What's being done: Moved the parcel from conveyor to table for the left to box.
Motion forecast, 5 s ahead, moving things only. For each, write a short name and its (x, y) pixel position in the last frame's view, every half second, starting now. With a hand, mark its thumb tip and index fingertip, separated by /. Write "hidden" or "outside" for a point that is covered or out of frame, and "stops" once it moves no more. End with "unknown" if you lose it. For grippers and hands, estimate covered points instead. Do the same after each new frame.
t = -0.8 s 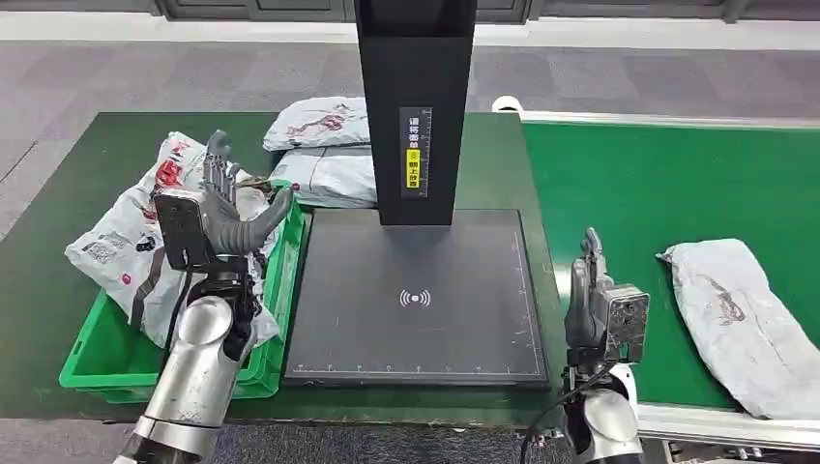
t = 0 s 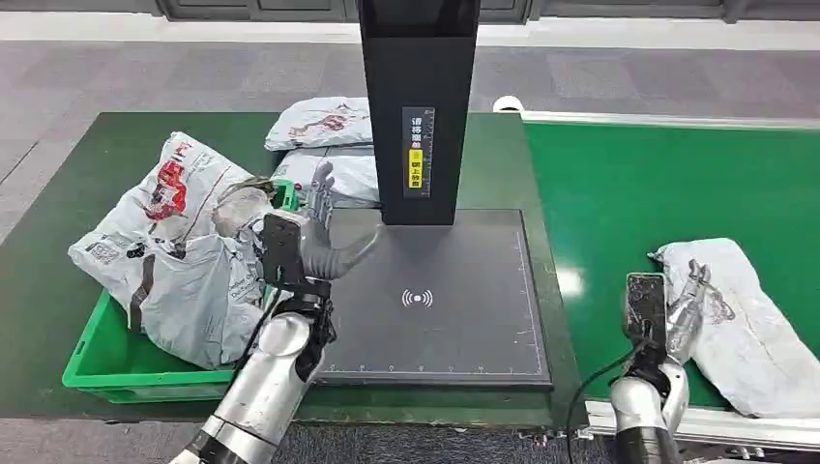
white plastic parcel: (739, 327) (734, 328) (729, 328) (723, 330) (652, 291) (539, 226) (420, 228) (381, 261) (386, 288) (381, 294) (375, 285)
left robot hand: (381, 227)/(327, 163) (406, 259)/(357, 203) (406, 260)/(357, 206) (403, 257)/(356, 205) (387, 247)/(337, 197) (362, 237)/(306, 189) (346, 224)/(278, 176) (326, 223)/(242, 176) (382, 270)/(330, 204) (427, 312)/(407, 247) (429, 330)/(416, 292)
right robot hand: (653, 282)/(694, 261) (675, 337)/(739, 319) (678, 358)/(739, 343) (680, 356)/(728, 357) (631, 328)/(663, 324) (549, 284)/(572, 259) (445, 294)/(456, 257) (406, 315)/(421, 263) (449, 298)/(459, 246) (483, 283)/(484, 240) (495, 281)/(493, 247)

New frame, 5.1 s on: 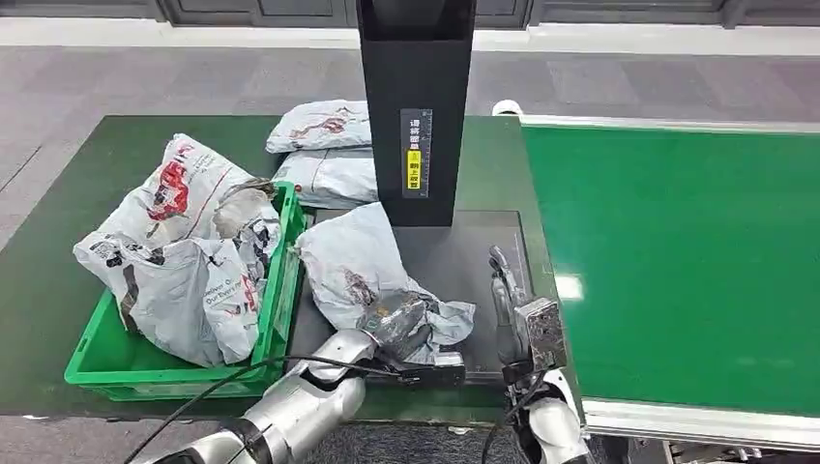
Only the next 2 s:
white plastic parcel: (374, 283) (217, 146) (147, 205) (158, 217) (169, 228)
left robot hand: (429, 333)/(418, 301) (313, 185)/(290, 144) (246, 176)/(220, 145) (234, 173)/(167, 142) (223, 170)/(113, 138)

